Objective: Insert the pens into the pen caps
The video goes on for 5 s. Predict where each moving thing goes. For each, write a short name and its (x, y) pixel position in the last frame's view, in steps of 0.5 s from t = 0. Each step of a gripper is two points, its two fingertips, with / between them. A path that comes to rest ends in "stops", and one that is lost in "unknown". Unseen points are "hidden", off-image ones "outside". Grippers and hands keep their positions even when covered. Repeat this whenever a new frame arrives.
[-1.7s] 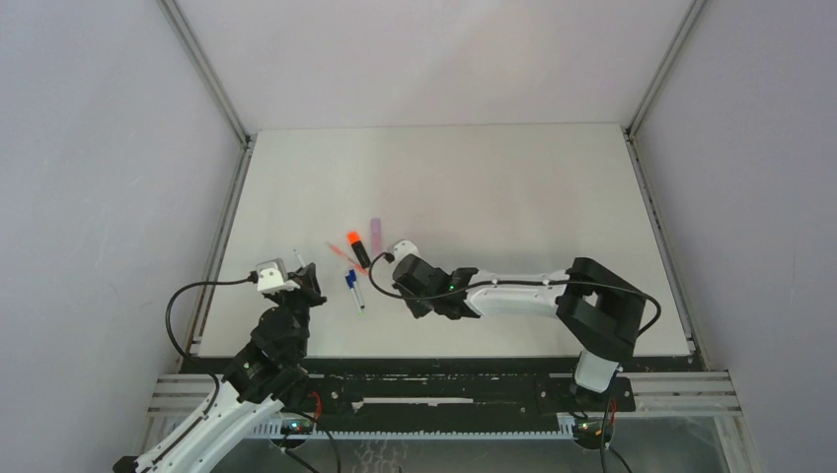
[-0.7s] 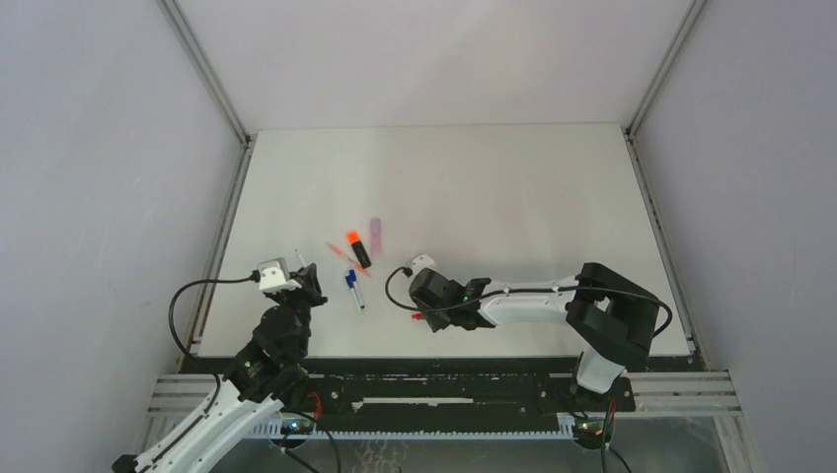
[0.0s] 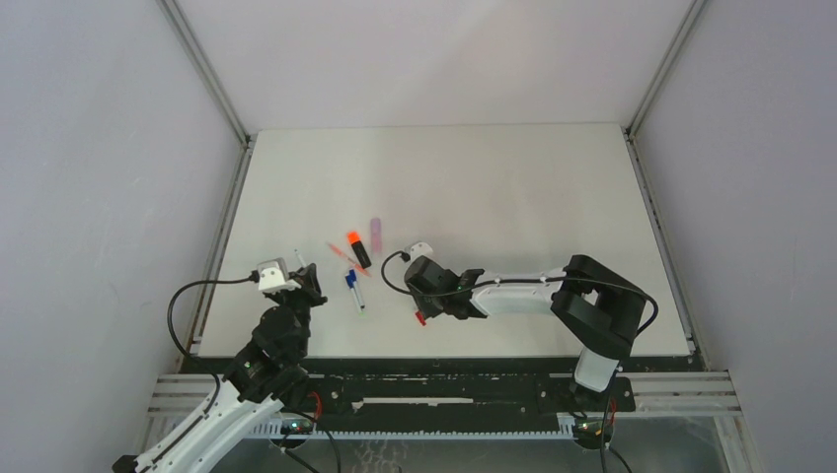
white pen: (301, 263) (301, 263) (301, 263) (301, 263) (363, 264) (383, 277) (396, 287) stops
red pen cap: (420, 318) hidden (422, 318) hidden (428, 289) (413, 273) (402, 263) (398, 268) stops
robot's left gripper: (310, 264)/(310, 264) (309, 263)/(309, 263) (309, 263)/(309, 263) (309, 263)/(309, 263) (370, 266)/(370, 266) (406, 292)/(406, 292) stops
robot's right gripper: (421, 304)/(430, 299) (409, 311)/(422, 304) (409, 316)/(419, 308) (420, 311)/(421, 310) (424, 280)/(425, 279) (416, 254)/(417, 253) (399, 255)/(400, 254) (396, 259)/(397, 258) stops

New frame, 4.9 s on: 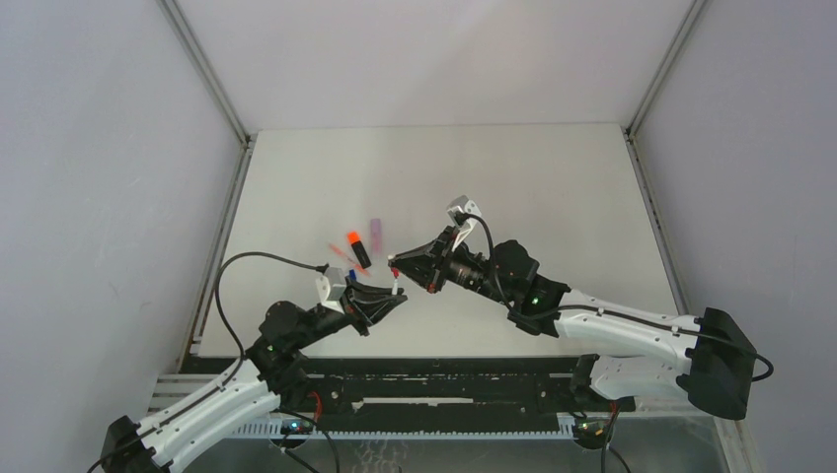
white pen: (395, 286) (394, 286) (394, 286) (394, 286) (392, 287) (392, 292) (393, 296) (395, 300) (397, 307) stops
red pen cap: (394, 268) (393, 269) (392, 269) (392, 269) (391, 270) (391, 276) (393, 279) (397, 283) (398, 289) stops
robot's left gripper: (406, 294)/(406, 294) (406, 294)/(406, 294) (405, 294)/(405, 294) (405, 294)/(405, 294) (404, 294)/(404, 294) (404, 299)/(404, 299) (405, 303)/(405, 303) (406, 308)/(406, 308) (406, 315)/(406, 315) stops
robot's right gripper: (391, 259)/(392, 258) (391, 260)/(392, 259) (390, 262)/(391, 260) (390, 262)/(391, 261) (389, 264)/(390, 263) (390, 271)/(390, 270) (392, 276)/(393, 274) (395, 281)/(396, 279) (397, 289)/(398, 288) stops

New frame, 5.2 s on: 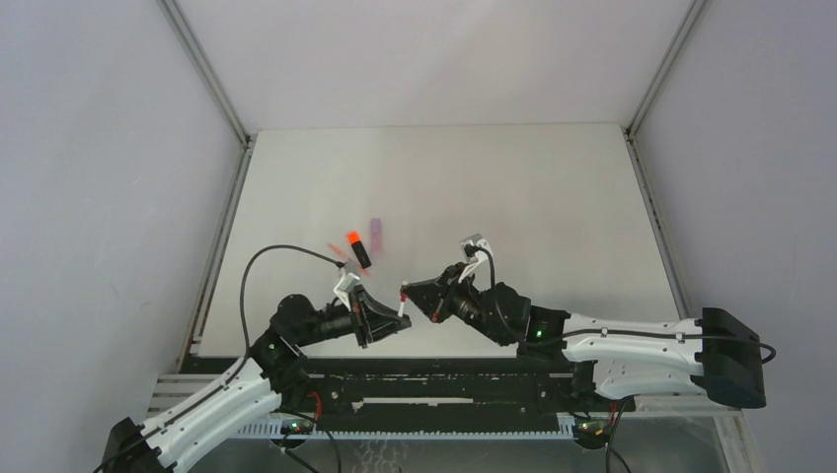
white pen: (400, 310) (394, 293) (391, 287) (392, 288) (392, 289) (391, 292) (389, 297) (387, 302) (373, 303) (360, 304) (352, 303)
red pen cap: (403, 293) (395, 279) (392, 273) hidden hidden (391, 277) (391, 283) (387, 287) (370, 286) (352, 286) (341, 285)
robot's left gripper: (409, 318)/(409, 318) (403, 294)/(403, 294) (404, 295)/(404, 295) (403, 296)/(403, 296) (403, 296)/(403, 296) (399, 297)/(399, 297) (398, 304)/(398, 304) (397, 310)/(397, 310) (380, 278)/(380, 278) (352, 302)/(352, 302) (345, 308)/(354, 303)
robot's right gripper: (403, 291)/(404, 291) (405, 323)/(420, 304) (384, 286)/(401, 265) (384, 279)/(397, 264) (388, 270)/(389, 268) (385, 275)/(387, 273) (387, 285)/(389, 283) (385, 289)/(386, 288) (411, 295)/(434, 273) (462, 264)/(492, 252) (473, 261)/(503, 254)

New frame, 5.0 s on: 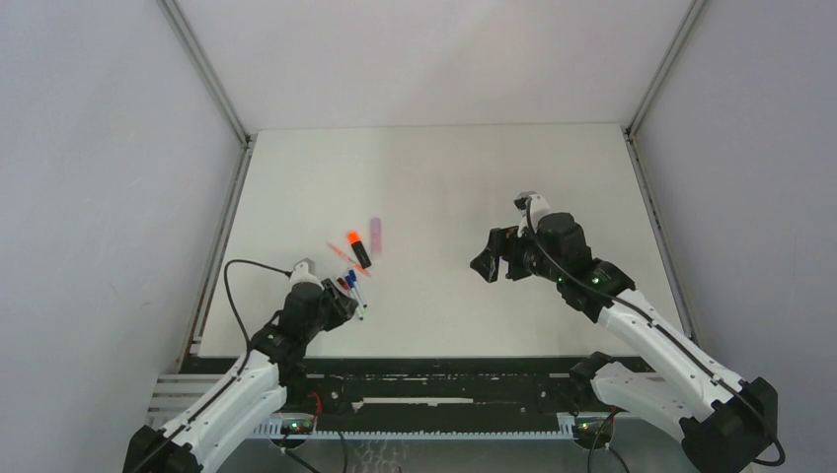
robot's left gripper: (344, 307)/(355, 302) (328, 294)/(358, 284) (316, 268)/(341, 257) (291, 273)/(312, 261) (283, 281)/(303, 266) (284, 286)/(303, 271) (284, 286)/(303, 271) (284, 286)/(303, 271) (309, 288)/(324, 279) (345, 315)/(358, 309) (346, 316)/(356, 312)
robot's right gripper: (474, 261)/(503, 254) (477, 253)/(508, 247) (482, 249)/(507, 245) (394, 277)/(405, 271) (333, 277)/(342, 271) (333, 281)/(342, 275) (336, 280)/(343, 275) (341, 280)/(343, 278) (353, 261)/(354, 259) (437, 267)/(439, 266) (447, 278)/(449, 278)

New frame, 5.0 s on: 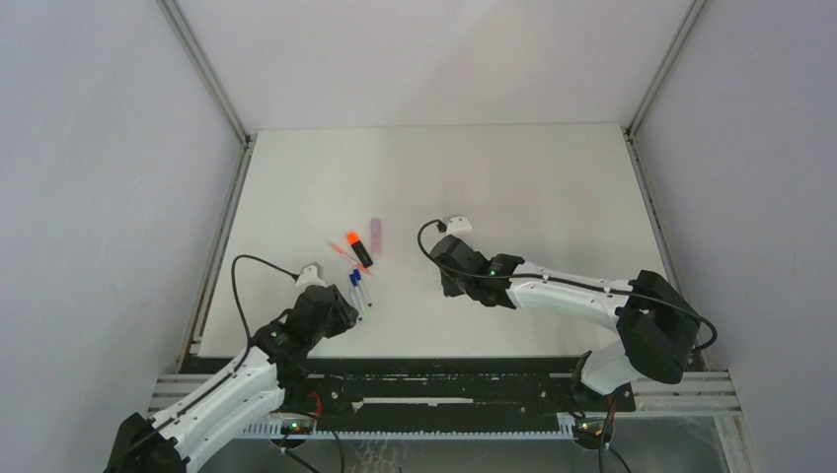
white pen: (356, 304) (356, 304) (356, 304) hidden hidden hidden (388, 285) (403, 299) (406, 307) (396, 292) (384, 273)
robot's left gripper: (345, 316)/(356, 312) (343, 313)/(355, 310) (346, 312)/(357, 309) (351, 310)/(356, 309) (349, 310)/(349, 310) (356, 292)/(356, 292) (388, 293)/(388, 293) (406, 310)/(406, 310) (407, 310)/(408, 312) (410, 310)/(410, 310) (383, 273)/(383, 273)
robot's right gripper: (447, 279)/(449, 278) (442, 281)/(444, 280) (439, 286)/(440, 285) (441, 290)/(442, 290) (445, 293)/(446, 292) (444, 295)/(461, 292) (428, 279)/(447, 275) (407, 290)/(416, 287) (407, 291)/(408, 291) (405, 293)/(408, 291) (449, 292)/(465, 287)

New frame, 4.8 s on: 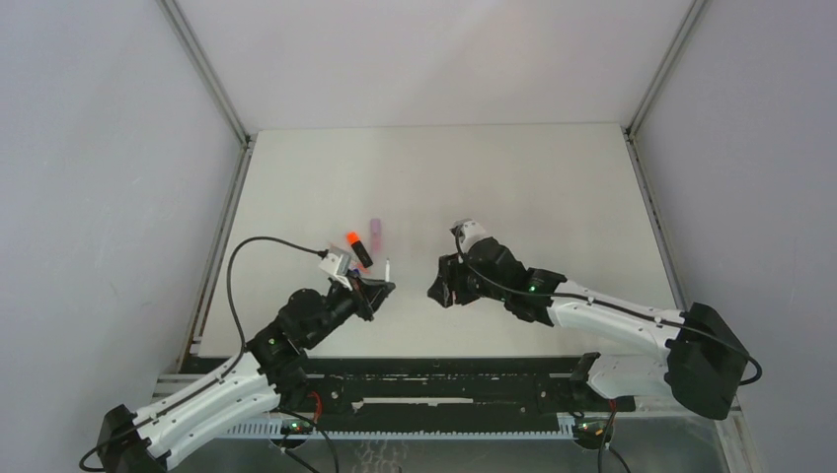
white pen: (387, 276) (376, 268) (372, 264) (379, 267) (394, 286) stops
red pen cap: hidden hidden (456, 291) (449, 278) (417, 251) (395, 258) (396, 264) stops
robot's left gripper: (391, 282)/(391, 282) (375, 268)/(375, 268) (374, 267)/(374, 267) (381, 269)/(381, 269) (405, 297)/(405, 297) stops
robot's right gripper: (431, 289)/(448, 283) (452, 290)/(465, 285) (455, 293)/(463, 290) (456, 284)/(457, 284) (413, 240)/(414, 240) (395, 249)/(395, 248) (394, 255)/(395, 254) stops

